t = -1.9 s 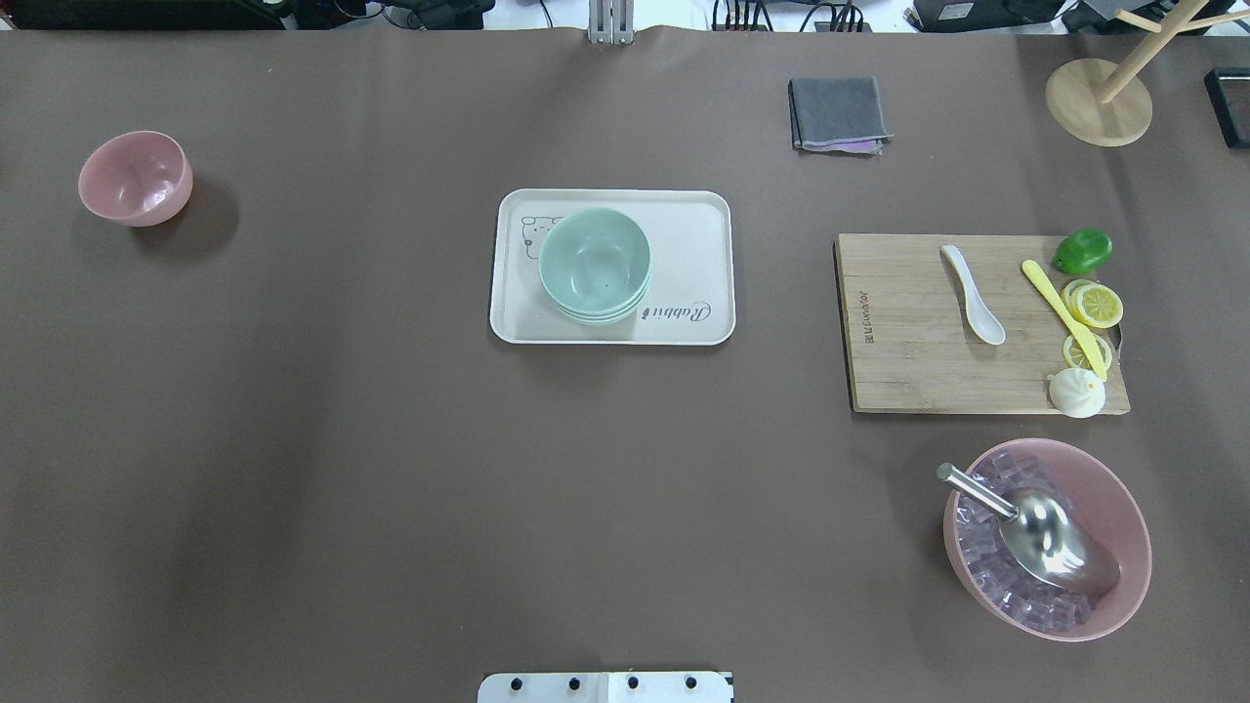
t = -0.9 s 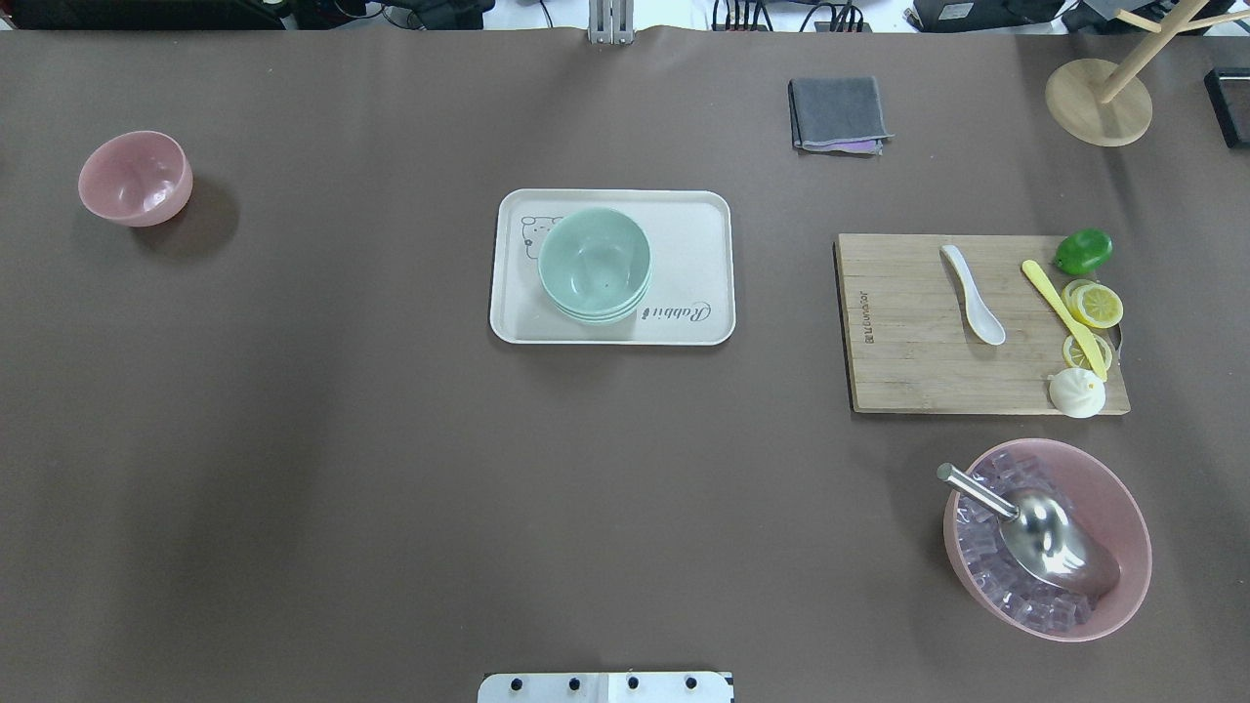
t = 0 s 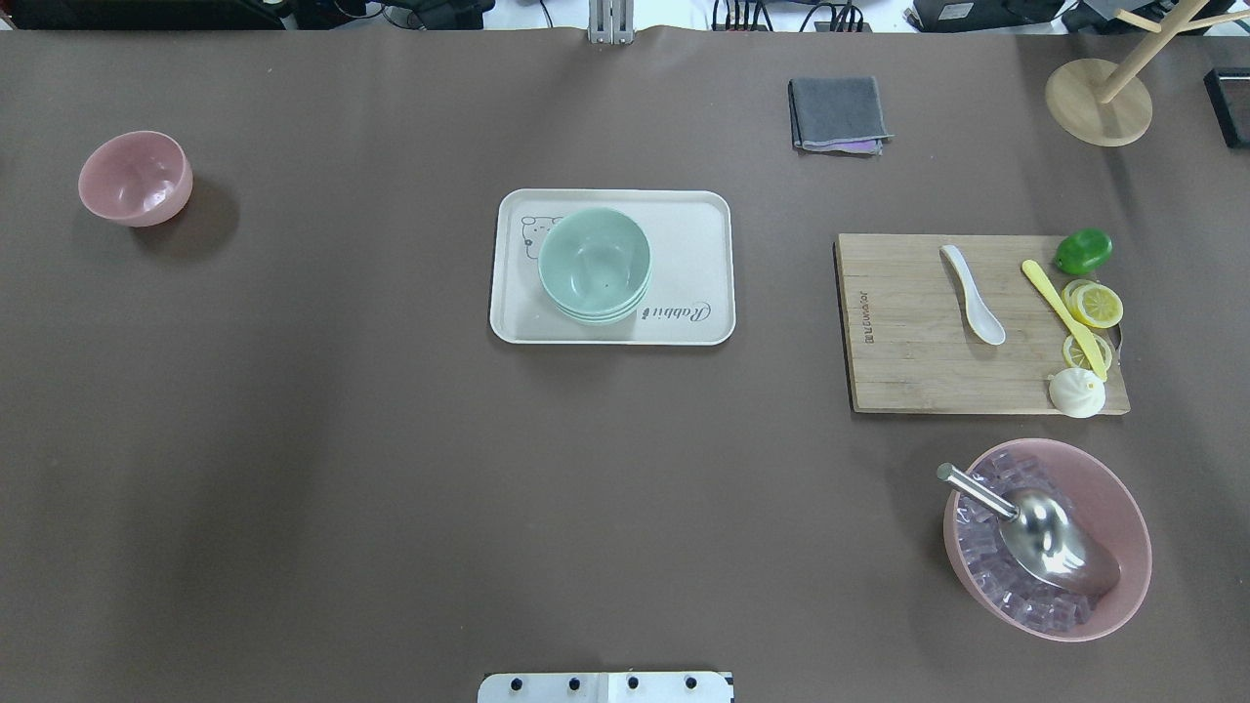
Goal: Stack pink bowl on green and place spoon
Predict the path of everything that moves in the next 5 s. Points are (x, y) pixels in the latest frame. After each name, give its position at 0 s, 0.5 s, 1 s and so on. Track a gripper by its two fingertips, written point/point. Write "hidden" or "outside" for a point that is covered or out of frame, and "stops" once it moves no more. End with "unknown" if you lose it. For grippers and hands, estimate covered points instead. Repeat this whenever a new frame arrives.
small pink bowl: (135, 178) (135, 178) (135, 178) (135, 178) (135, 178) (135, 178) (135, 178) (135, 178) (134, 180) (133, 188) (140, 139)
robot's left gripper: outside outside outside outside outside outside/(39, 163) outside/(71, 170) (18, 173)/(89, 174) (57, 196)/(120, 195) (80, 196)/(86, 195) (43, 139)/(46, 138)

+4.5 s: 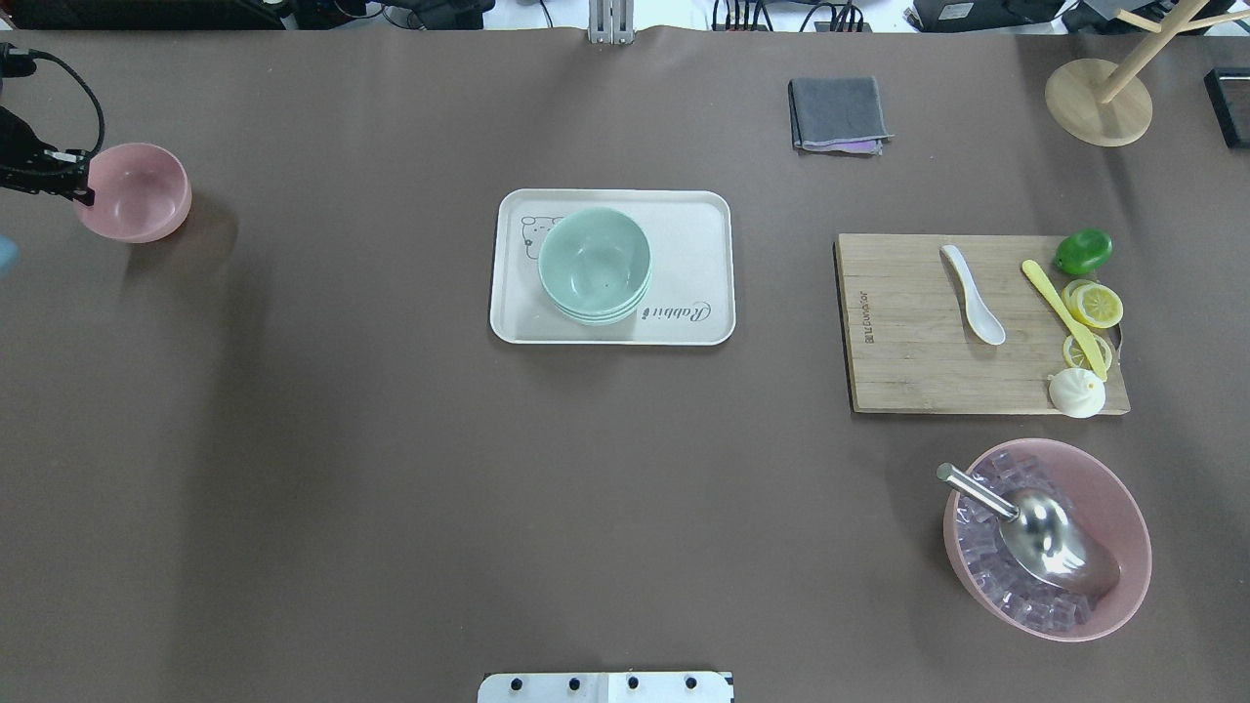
small pink bowl: (133, 191) (140, 142) (147, 94) (227, 80) (365, 96) (459, 105) (478, 105) (481, 106) (482, 108) (489, 105) (516, 101)
white ceramic spoon: (975, 299) (975, 299) (975, 299) (975, 299) (975, 299) (975, 299) (975, 299) (975, 299) (978, 298) (991, 283) (1005, 249)
robot's left gripper: (83, 198)/(90, 198) (41, 143)/(45, 142) (75, 101)/(78, 100) (196, 111)/(200, 109) (345, 139)/(348, 137) (417, 149)/(420, 146) (432, 147)/(435, 145) (433, 147)/(436, 145) (434, 149)/(437, 147) (435, 148)/(439, 145) (465, 140)/(468, 137)
robot's right gripper: outside outside (1147, 257)/(1225, 254) (1005, 234)/(1077, 221) (955, 256)/(1018, 241) (936, 281)/(995, 266) (943, 287)/(997, 273) (950, 288)/(995, 277) (954, 289)/(989, 280) (974, 273)/(980, 271) (994, 233)/(999, 232)

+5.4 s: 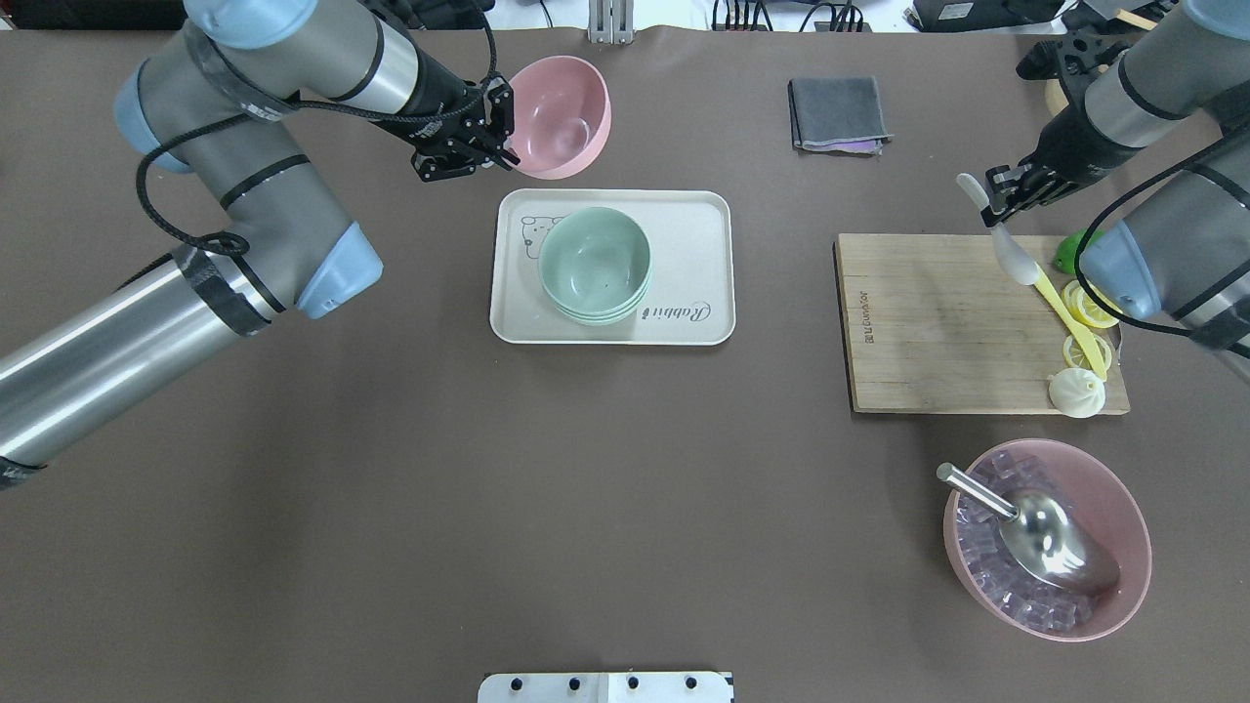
small pink bowl: (555, 117) (577, 159) (597, 199) (595, 211) (594, 226) (597, 244) (599, 251) stops
white ceramic spoon: (1002, 234) (995, 228) (988, 223) (987, 223) (986, 223) (986, 224) (984, 227) (984, 227) (984, 227) (952, 217) (859, 208)
robot's left gripper: (511, 162)/(514, 159) (565, 200)/(568, 197) (547, 236)/(550, 234) (545, 242)/(548, 240) (540, 250)/(543, 248) (546, 266)/(549, 265) (549, 271)/(552, 269) (544, 264)/(548, 263) (535, 263)/(553, 256) (503, 247)/(565, 225) (374, 186)/(436, 159)
robot's right gripper: (988, 219)/(993, 219) (977, 208)/(982, 207) (974, 208)/(979, 207) (973, 209)/(979, 208) (973, 209)/(978, 209) (973, 210)/(978, 210) (971, 212)/(976, 212) (971, 212)/(976, 212) (971, 212)/(976, 212) (965, 209)/(971, 208) (854, 184)/(859, 185)

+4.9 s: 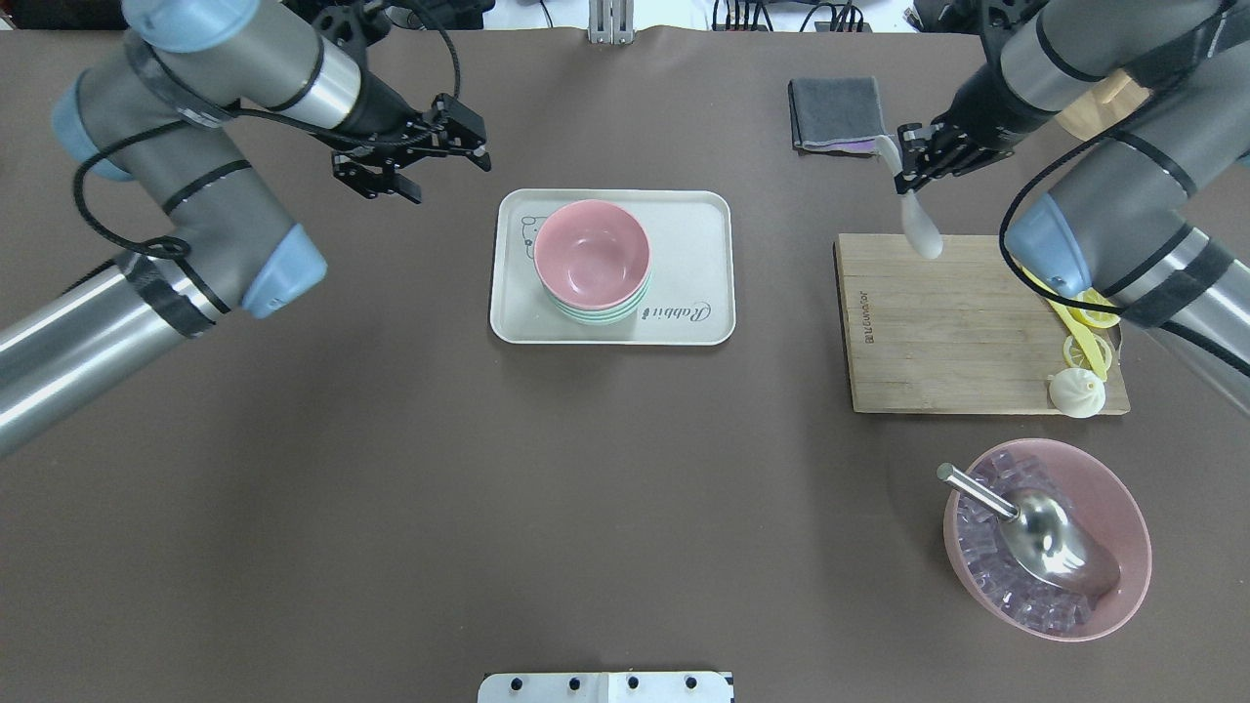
white ceramic spoon: (912, 205) (725, 218) (625, 241) (602, 244) stops
robot's left gripper: (422, 196)/(485, 167) (260, 200)/(321, 184) (239, 209)/(300, 195) (240, 211)/(301, 197) (240, 210)/(301, 196) (176, 183)/(240, 167) outside/(49, 158) outside outside outside outside
robot's right gripper: (898, 188)/(903, 188) (713, 192)/(719, 193) (631, 208)/(637, 210) (610, 209)/(617, 212) (587, 194)/(640, 217) (663, 175)/(737, 198) (890, 213)/(978, 208) (1160, 249)/outside outside outside outside

